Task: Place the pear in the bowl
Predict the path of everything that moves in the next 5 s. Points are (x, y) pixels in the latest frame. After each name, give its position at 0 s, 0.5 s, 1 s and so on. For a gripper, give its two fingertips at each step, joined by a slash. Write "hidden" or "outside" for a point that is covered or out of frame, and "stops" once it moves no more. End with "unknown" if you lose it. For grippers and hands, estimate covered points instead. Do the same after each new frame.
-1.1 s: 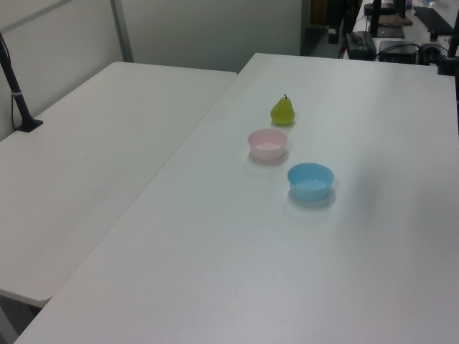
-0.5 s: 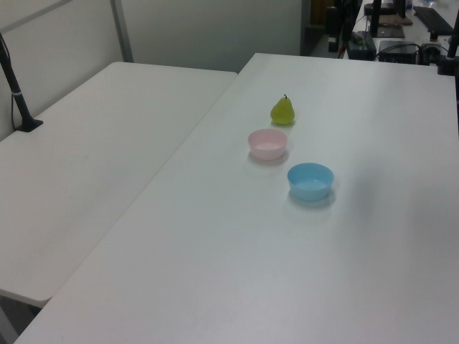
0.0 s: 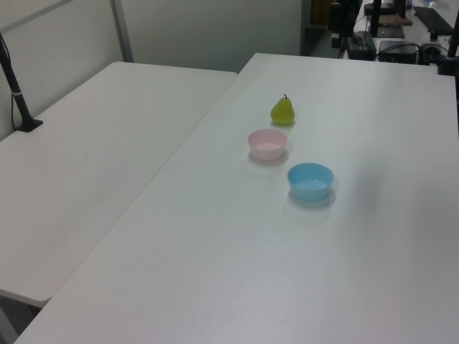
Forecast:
green pear: (283, 112) (283, 112) (283, 112) (283, 112) (283, 112) (278, 103) (268, 81) (259, 99) (264, 125) (268, 137) (268, 141)
gripper: (348, 36)/(337, 47) (336, 37)/(324, 47) (324, 62)/(315, 76) (302, 94)/(293, 109) (290, 105)/(280, 120) (282, 101)/(274, 113) (271, 74)/(263, 85) (262, 95)/(254, 107) (266, 120)/(261, 134) (270, 130)/(265, 145) (272, 118)/(262, 135)

